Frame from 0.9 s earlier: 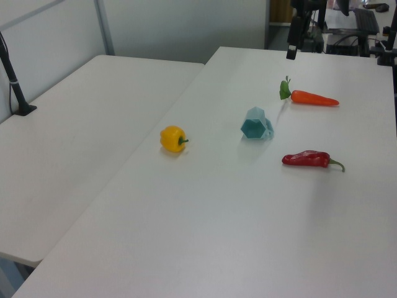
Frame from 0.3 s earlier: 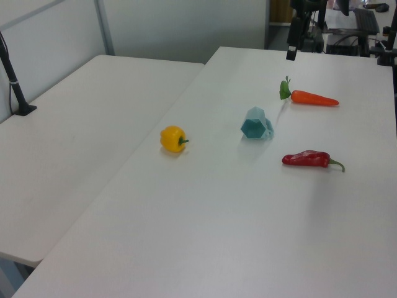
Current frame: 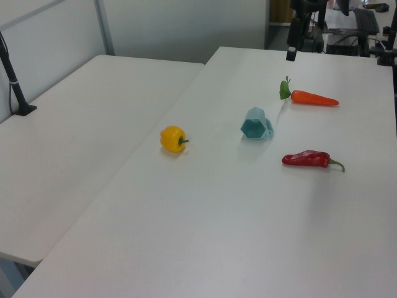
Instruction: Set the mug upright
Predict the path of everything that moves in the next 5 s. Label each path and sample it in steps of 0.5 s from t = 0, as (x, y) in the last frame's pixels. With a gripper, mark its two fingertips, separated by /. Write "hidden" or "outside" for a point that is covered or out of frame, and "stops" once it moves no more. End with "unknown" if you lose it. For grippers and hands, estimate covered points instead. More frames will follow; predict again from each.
light blue hexagonal mug: (256, 124) (256, 124) (256, 124) (256, 124) (256, 124) (256, 124) (257, 123) (258, 118) (259, 118) (261, 129) (262, 138)
robot gripper: (290, 60)/(299, 49) (290, 63)/(296, 50) (273, 83)/(278, 68) (255, 110)/(260, 92) (248, 132)/(252, 110) (252, 132)/(254, 113) (256, 128)/(257, 118) (256, 120)/(257, 111) (257, 116)/(258, 109) (259, 123)/(260, 117) (259, 131)/(261, 124)

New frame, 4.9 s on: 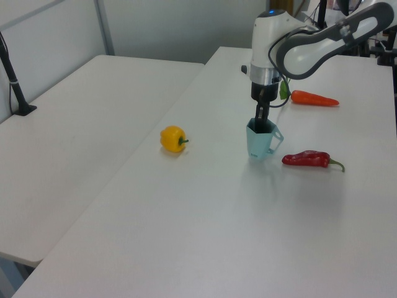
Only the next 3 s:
robot gripper: (260, 130)/(261, 124) (257, 132)/(259, 122) (254, 134)/(257, 119) (270, 92)/(275, 78) (296, 50)/(303, 40) (301, 42)/(309, 33) (297, 47)/(306, 37)

